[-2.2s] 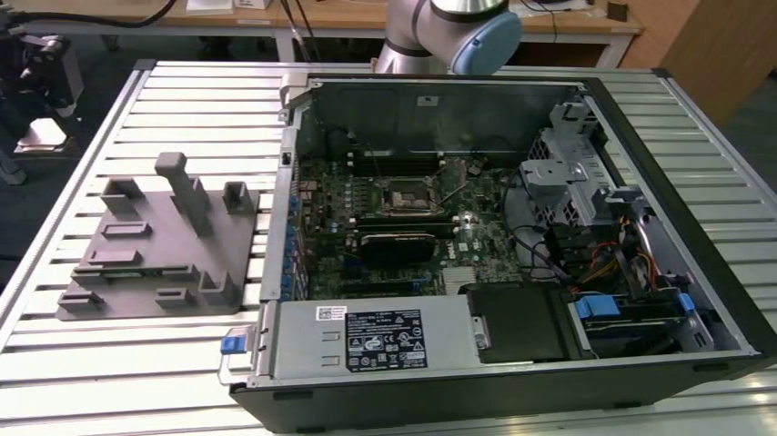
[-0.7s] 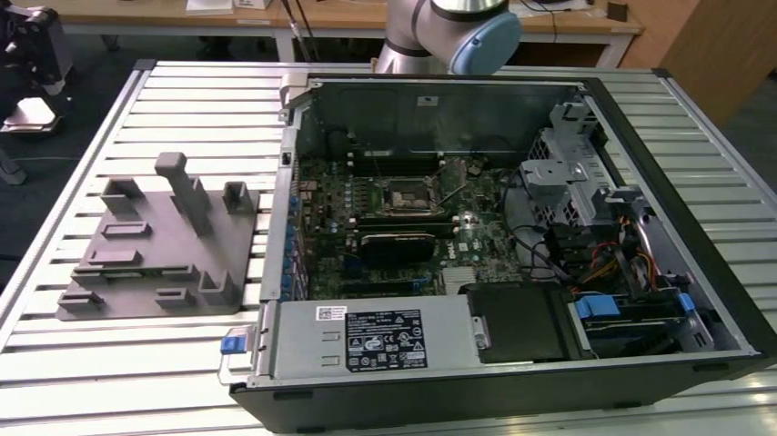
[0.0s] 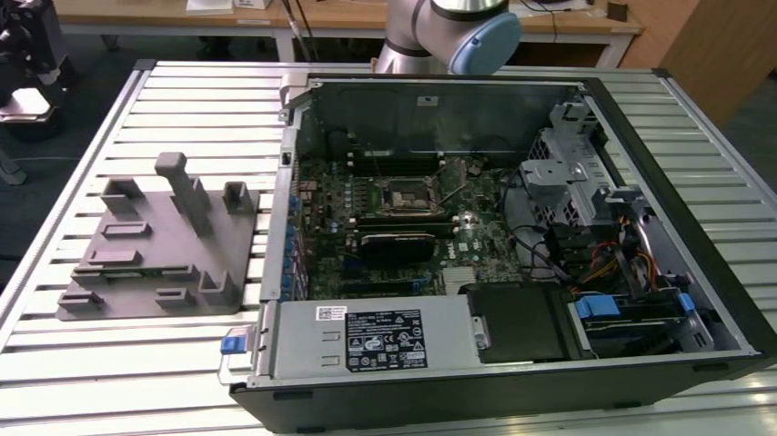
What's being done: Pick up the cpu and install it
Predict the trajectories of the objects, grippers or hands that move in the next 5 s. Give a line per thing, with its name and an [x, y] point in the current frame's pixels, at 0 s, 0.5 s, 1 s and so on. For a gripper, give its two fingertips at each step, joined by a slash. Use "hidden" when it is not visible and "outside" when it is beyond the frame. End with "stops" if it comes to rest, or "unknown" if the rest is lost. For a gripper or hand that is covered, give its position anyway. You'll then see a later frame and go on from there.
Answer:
silver square CPU: [22, 104] [18, 96] [14, 90] [12, 86] [13, 86] [20, 86] [29, 86] [42, 86] [53, 86] [64, 86] [74, 86]
gripper: [66, 111]/[21, 112] [62, 104]/[17, 105] [57, 97]/[12, 97] [56, 94]/[10, 95] [56, 94]/[10, 95] [64, 94]/[18, 95] [74, 94]/[29, 95] [85, 94]/[40, 95] [96, 94]/[50, 95] [105, 94]/[60, 95] [113, 94]/[68, 95]

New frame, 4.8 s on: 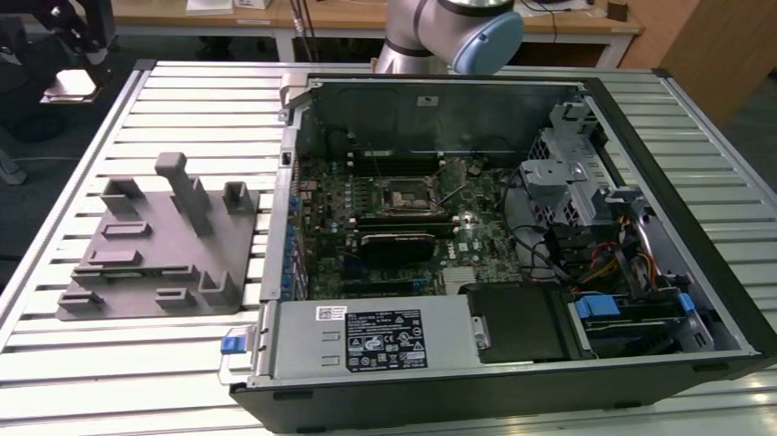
silver square CPU: [70, 86] [79, 86] [86, 86] [93, 86] [101, 86] [108, 86] [116, 86] [125, 86] [134, 86] [141, 86] [149, 85]
gripper: [110, 94]/[65, 95] [117, 94]/[73, 95] [124, 94]/[79, 94] [130, 94]/[86, 94] [137, 94]/[92, 94] [144, 93]/[99, 94] [151, 93]/[107, 94] [158, 93]/[114, 94] [166, 93]/[122, 94] [174, 93]/[130, 94] [181, 93]/[138, 94]

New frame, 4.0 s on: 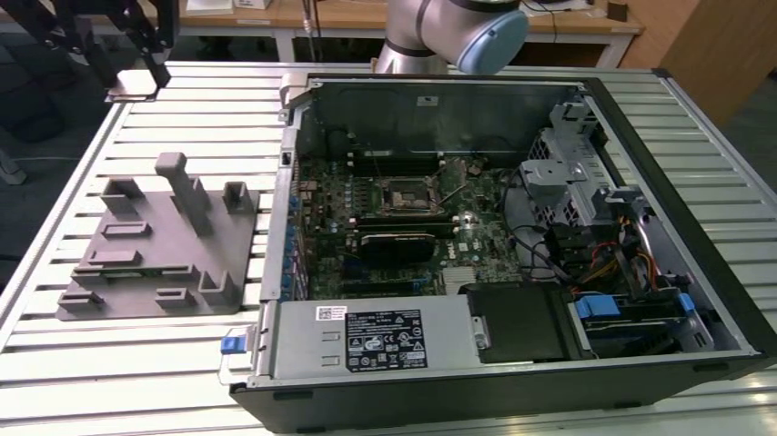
silver square CPU: [134, 86] [141, 86] [149, 85] [157, 85] [165, 85] [174, 85] [181, 85] [189, 85] [197, 85] [205, 85] [220, 85]
gripper: [166, 93]/[122, 94] [174, 93]/[130, 94] [181, 93]/[138, 94] [189, 93]/[145, 94] [196, 93]/[153, 94] [204, 93]/[161, 94] [211, 93]/[168, 93] [218, 93]/[176, 93] [226, 93]/[183, 93] [234, 93]/[191, 93] [245, 93]/[203, 93]

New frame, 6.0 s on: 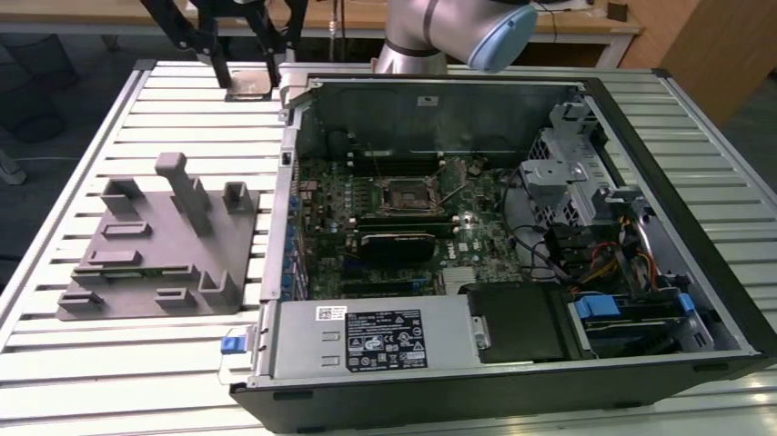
silver square CPU: [249, 85] [264, 85] [279, 86] [295, 86] [311, 86] [326, 87] [337, 88] [347, 88] [356, 89] [366, 90] [376, 91]
gripper: [274, 93]/[233, 93] [289, 93]/[248, 93] [303, 94]/[262, 94] [318, 94]/[277, 95] [334, 95]/[294, 95] [348, 95]/[308, 96] [360, 96]/[320, 96] [368, 96]/[329, 97] [376, 97]/[337, 98] [384, 98]/[345, 98] [395, 98]/[356, 99]

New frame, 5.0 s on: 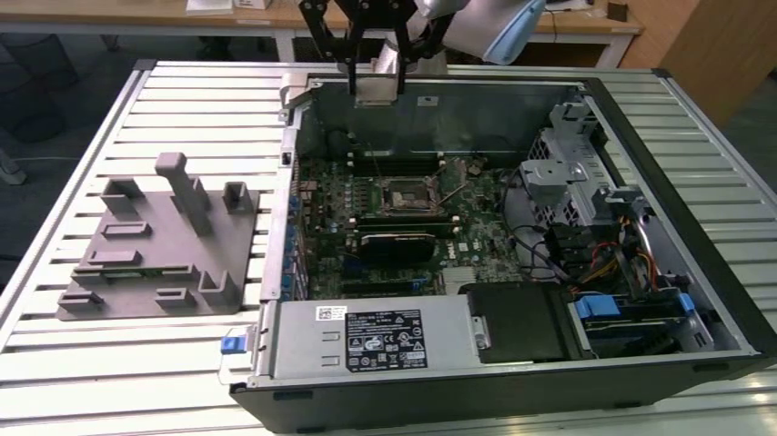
silver square CPU: [376, 91] [389, 91] [401, 92] [411, 93] [420, 93] stops
gripper: [395, 98]/[356, 99] [407, 99]/[368, 100] [417, 100]/[379, 101] [427, 101]/[389, 101] [436, 102]/[398, 102] [437, 102]/[400, 103] [438, 102]/[401, 103] stops

